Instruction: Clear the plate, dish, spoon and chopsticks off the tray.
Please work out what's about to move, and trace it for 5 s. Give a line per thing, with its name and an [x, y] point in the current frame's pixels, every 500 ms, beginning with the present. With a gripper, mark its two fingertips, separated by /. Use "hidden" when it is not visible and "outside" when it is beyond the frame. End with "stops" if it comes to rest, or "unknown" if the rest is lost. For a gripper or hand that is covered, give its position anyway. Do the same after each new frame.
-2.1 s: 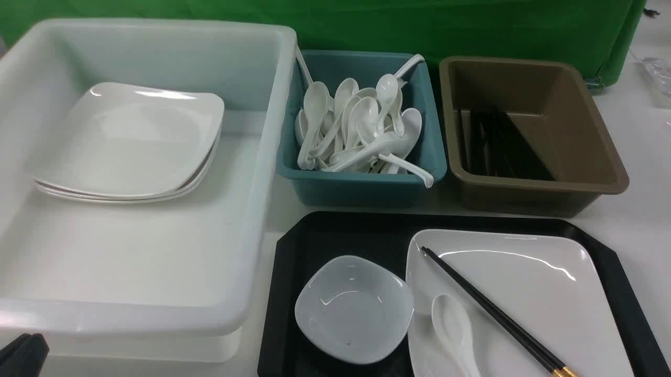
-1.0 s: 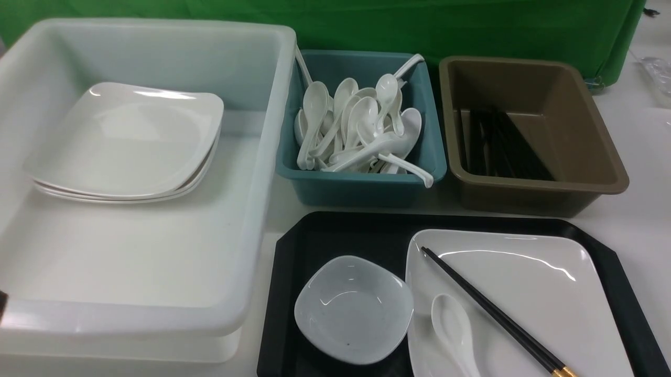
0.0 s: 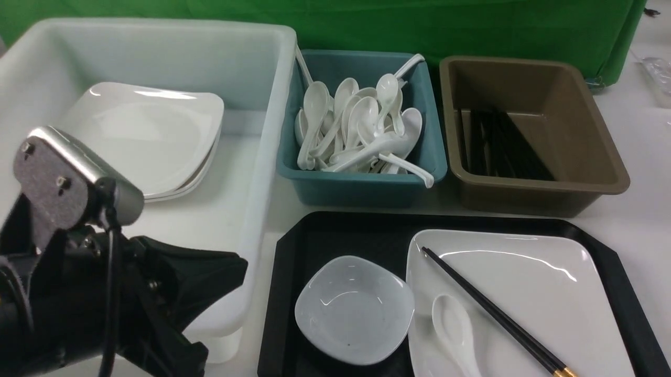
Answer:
black chopsticks with gold ends: [501, 314] [501, 314] [501, 314] [504, 314] [517, 311] [511, 243] [504, 176] [501, 145] stops
white soup spoon: [455, 335] [455, 335] [455, 335] [455, 335] [455, 335] [455, 335] [455, 335] [451, 322] [441, 290] [432, 258] [421, 208]
robot's left gripper: [234, 269]/[235, 270] [232, 270]/[233, 271] [217, 275]/[218, 276] [215, 275]/[216, 276] [214, 274]/[215, 275] [192, 195]/[193, 196] [191, 194]/[193, 195] [192, 199]/[193, 200] [195, 208]/[196, 209] [195, 208]/[196, 210] [192, 200]/[193, 202]
robot's right gripper: outside [626, 332]/[642, 323] [508, 322]/[533, 302] [486, 327]/[509, 310] [513, 321]/[520, 314] [530, 61]/[541, 61] [523, 78]/[560, 80] [488, 299]/[517, 288] [455, 366]/[478, 355] [454, 319]/[461, 315] [405, 48]/[417, 48]

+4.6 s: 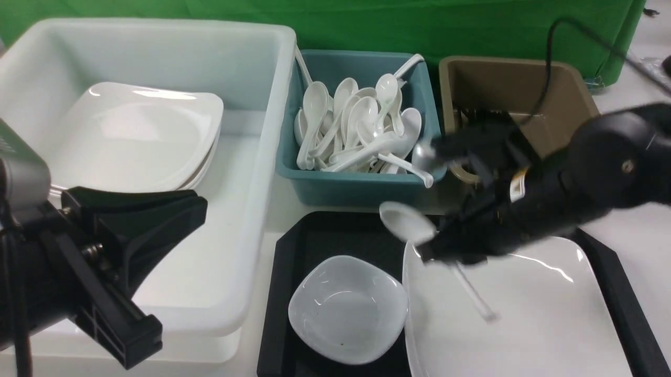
white soup spoon: [430, 251] [419, 197] [409, 144] [401, 101] [401, 101] [401, 101] [401, 101] [401, 101] hidden [401, 101] [401, 101]
white square plate: [513, 311] [513, 311] [513, 311] [513, 311] [513, 311] [519, 308] [503, 267] [329, 140] [96, 86] [117, 117] [127, 132]
robot's left gripper: [194, 207]/[196, 208] [192, 200]/[193, 202] [198, 219]/[199, 220] [201, 230]/[202, 231] [201, 229]/[202, 231] [201, 230]/[203, 231] [205, 248]/[206, 249] [12, 253]/[14, 254] outside outside outside
robot's right gripper: [434, 248]/[442, 244] [396, 50]/[416, 51] [446, 87]/[457, 84] outside/[470, 356] outside/[443, 364] outside/[450, 375] [509, 331]/[514, 326] [350, 93]/[354, 85] [115, 139]/[112, 133] [171, 176]/[169, 171] [166, 163]/[164, 151]

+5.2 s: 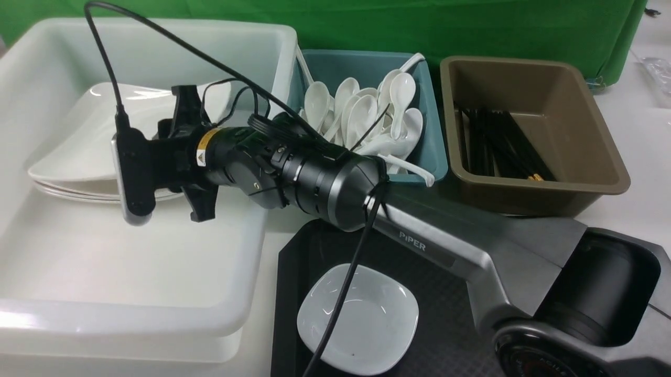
small white dish: [358, 318] [358, 318] [358, 318] [357, 318] [355, 318] [354, 307] [307, 218] [173, 217] [152, 251] [160, 268] [164, 270]
robot's left gripper: outside outside [117, 303]/[119, 304] [348, 344]/[349, 345] [374, 342]/outside [377, 341]/[383, 354] [382, 259]/[383, 261] [171, 219]/[172, 220] [180, 256]/[181, 257] [168, 271]/[188, 291] [178, 188]/[195, 199]
robot's right gripper: [164, 165]/[159, 139] [175, 173]/[175, 138] [331, 36]/[333, 34] [623, 250]/[625, 248] outside outside outside [563, 231]/[565, 229] [551, 264]/[553, 261] [555, 274]/[556, 271] [562, 283]/[563, 280]

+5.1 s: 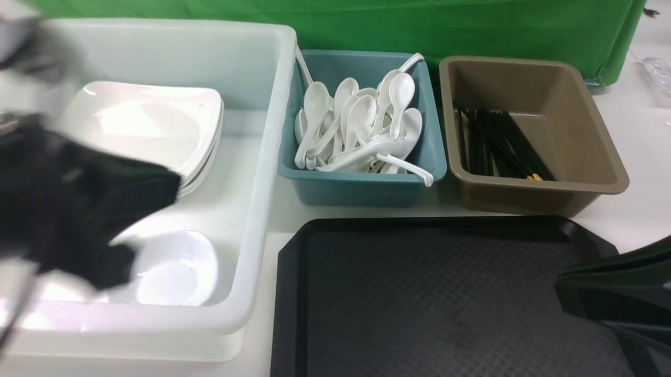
robot's left gripper: [160, 186]/[164, 189] [97, 263]/[98, 264] [118, 296]/[119, 297] [118, 297]/[119, 298] [116, 298]/[117, 299] [115, 298]/[117, 299] [39, 250]/[41, 251] [39, 347]/[40, 347] [38, 347]/[40, 347] [10, 344]/[12, 344] [10, 344]/[12, 344]
robot's right gripper: [566, 289]/[568, 285] [574, 284]/[577, 280] [596, 266]/[602, 260] outside outside outside outside outside outside stops

